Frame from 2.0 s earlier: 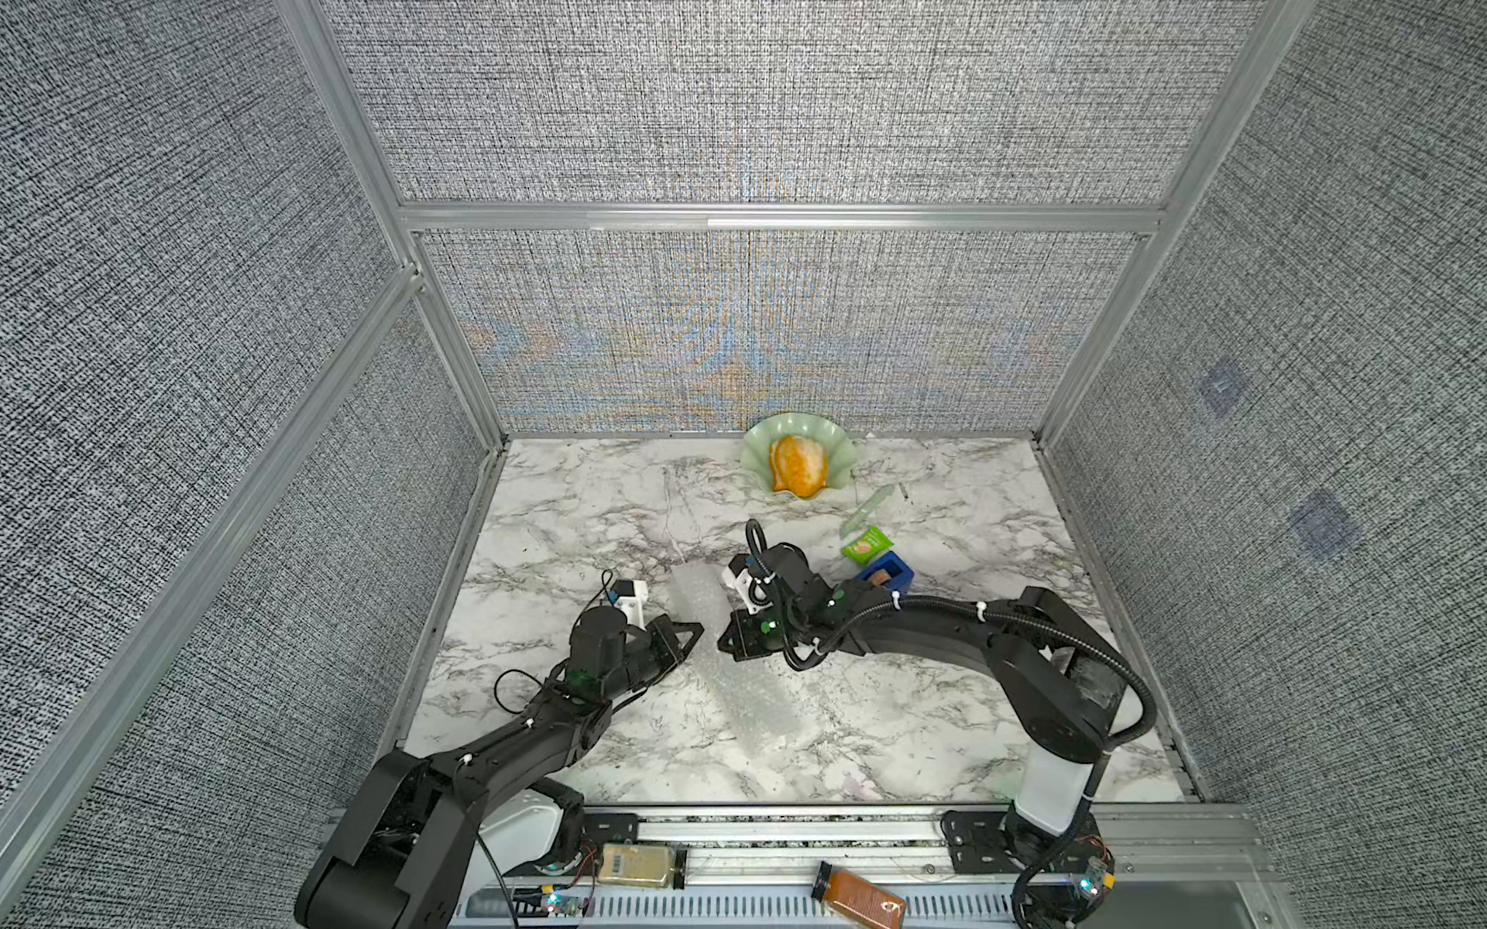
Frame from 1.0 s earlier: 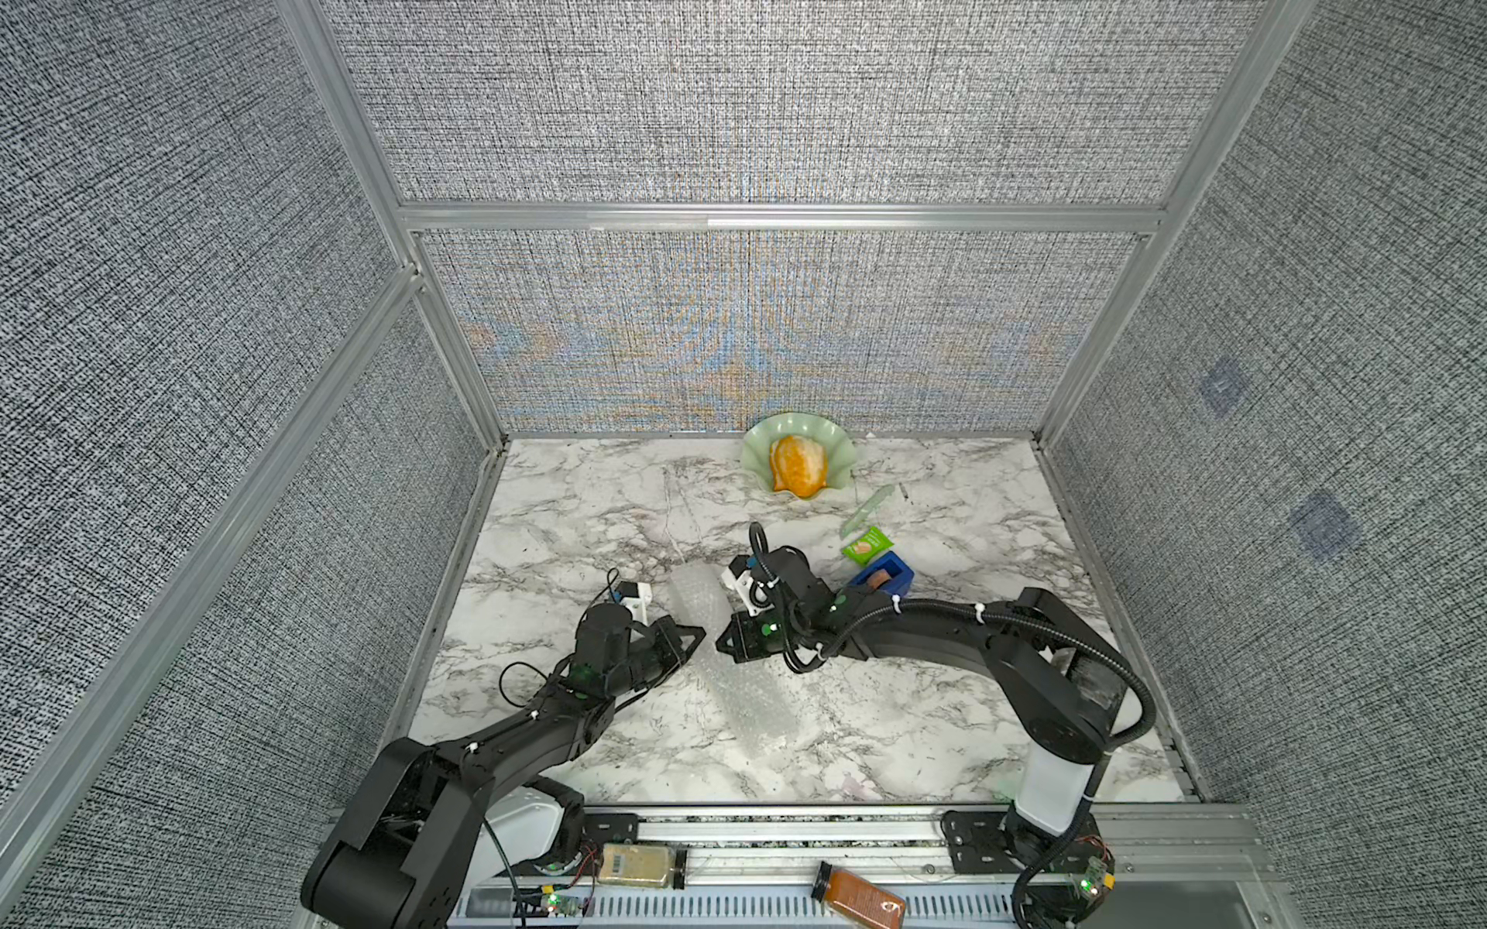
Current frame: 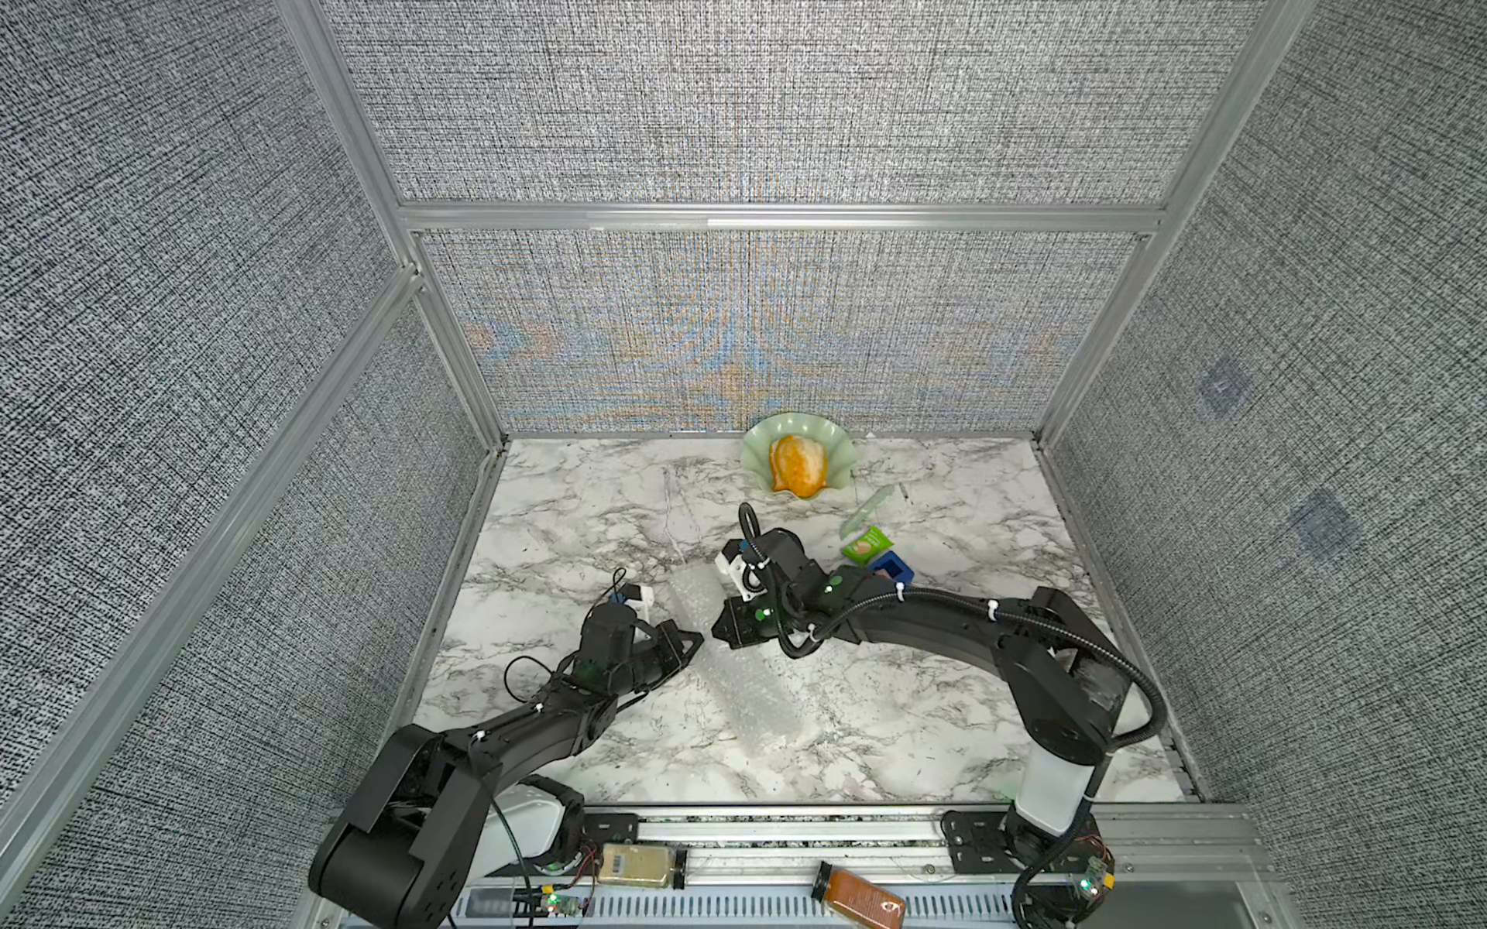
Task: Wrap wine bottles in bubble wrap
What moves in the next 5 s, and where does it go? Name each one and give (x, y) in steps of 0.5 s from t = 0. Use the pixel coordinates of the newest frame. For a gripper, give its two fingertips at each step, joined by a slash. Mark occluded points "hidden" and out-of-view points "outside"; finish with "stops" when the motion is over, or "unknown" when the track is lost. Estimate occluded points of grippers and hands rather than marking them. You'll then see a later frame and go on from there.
robot's left gripper: (701, 639)/(701, 638) (699, 643)/(699, 643) (688, 655)/(699, 647) (679, 668)/(691, 659) (683, 666)/(696, 657) (675, 648)/(688, 640) (688, 646)/(699, 639) (690, 660)/(700, 654) (693, 644)/(704, 638) (683, 636)/(695, 630) (611, 535)/(659, 531)
robot's right gripper: (712, 632)/(716, 631) (709, 640)/(712, 639) (709, 642)/(712, 641) (710, 641)/(713, 640) (709, 639)/(717, 637) (707, 641)/(715, 639) (708, 640)/(715, 638) (709, 640)/(715, 638) (723, 636)/(734, 634) (730, 620)/(740, 617) (882, 542)/(928, 537)

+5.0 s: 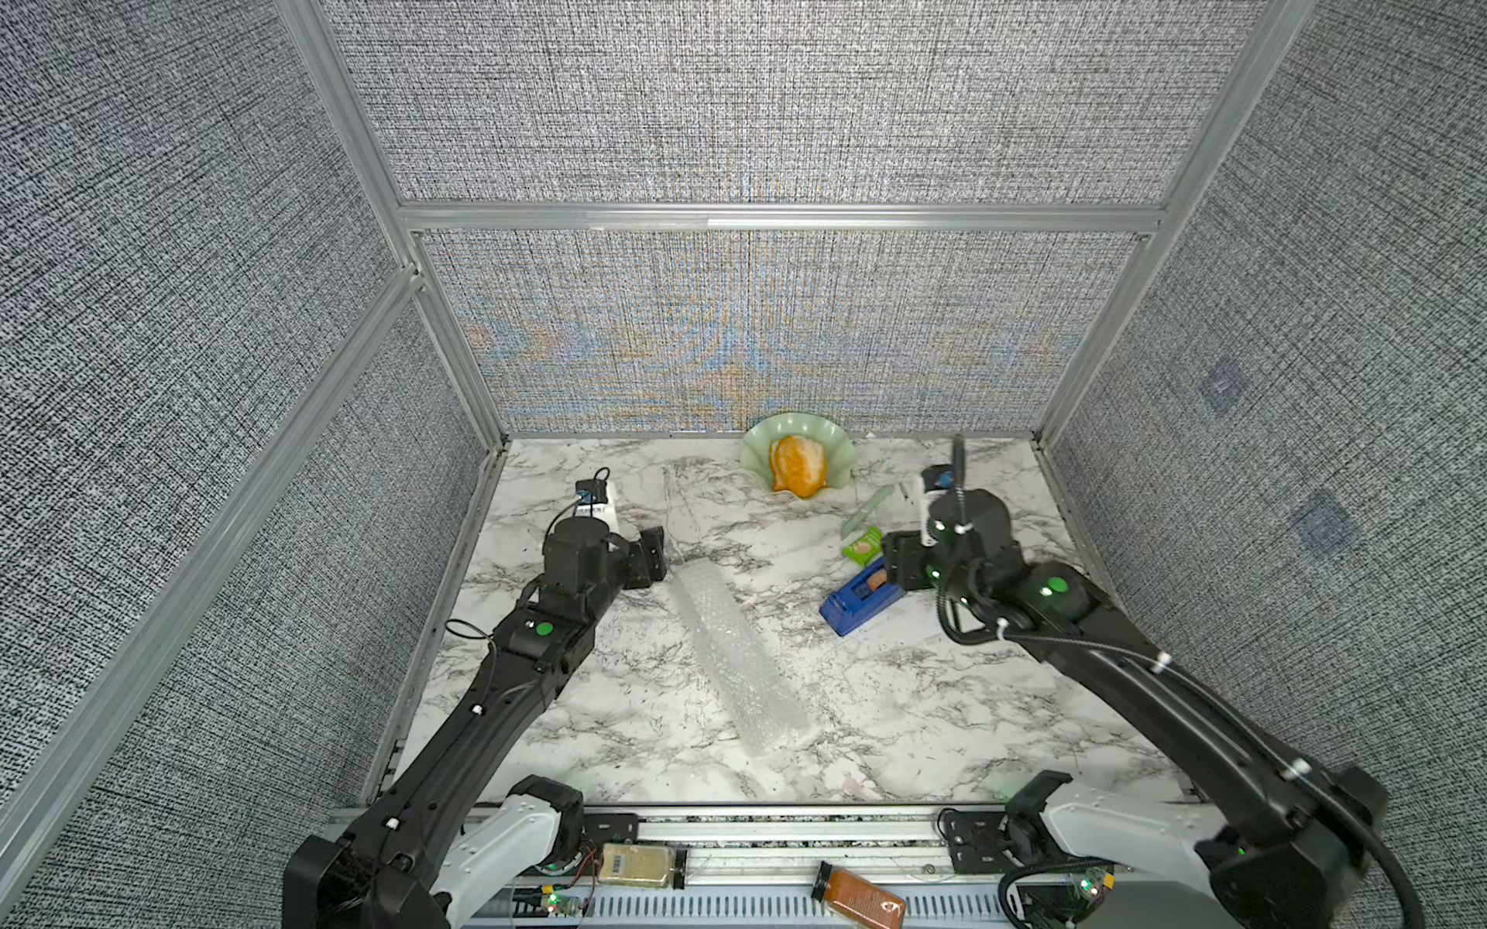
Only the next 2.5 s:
robot's left gripper: (611, 535)/(659, 531) (528, 536)/(593, 529) (525, 578)/(585, 567) stops
robot's right gripper: (882, 542)/(928, 537) (999, 589)/(1068, 600) (984, 580)/(1047, 591) (980, 561)/(1040, 576) (976, 556)/(1035, 570) unknown

